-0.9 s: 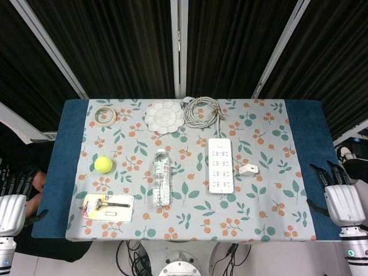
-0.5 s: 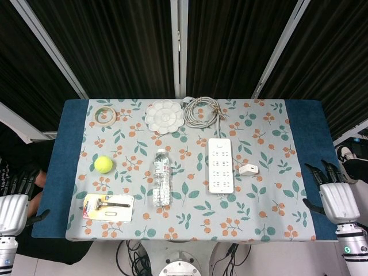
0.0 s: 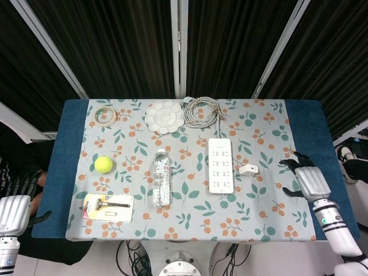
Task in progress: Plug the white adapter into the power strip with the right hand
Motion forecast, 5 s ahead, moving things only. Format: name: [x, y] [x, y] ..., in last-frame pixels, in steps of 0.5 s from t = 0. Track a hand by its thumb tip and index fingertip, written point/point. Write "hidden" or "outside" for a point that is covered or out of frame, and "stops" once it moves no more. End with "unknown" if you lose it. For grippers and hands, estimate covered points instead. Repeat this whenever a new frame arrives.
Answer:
white adapter: [248, 170] [248, 170] [248, 170] [245, 166] [234, 162] [229, 159] [230, 160] [228, 160] [229, 161] [230, 163] [231, 165]
left robot hand: [51, 212]/[40, 172] [51, 212]/[41, 172] [49, 213]/[39, 174] [48, 214]/[37, 175] [48, 216]/[36, 177] stops
right robot hand: [283, 189]/[280, 163] [260, 177]/[256, 160] [251, 175]/[249, 163] [247, 171]/[244, 160] [236, 167]/[233, 156] [230, 164]/[227, 154] [231, 165]/[228, 154] [229, 165]/[226, 154] [230, 166]/[227, 155] [232, 169]/[227, 156] [233, 170]/[227, 154]

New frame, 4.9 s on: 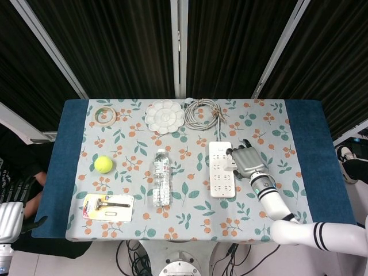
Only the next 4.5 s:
right robot hand: [234, 171]/[227, 154] [227, 165]/[225, 158] [220, 163]/[220, 160] [215, 163]/[215, 161] [210, 164]/[210, 161] [208, 165]/[208, 162] [208, 166]/[209, 163] [218, 166]/[219, 163] [250, 170]/[245, 162] [301, 189]/[300, 158]

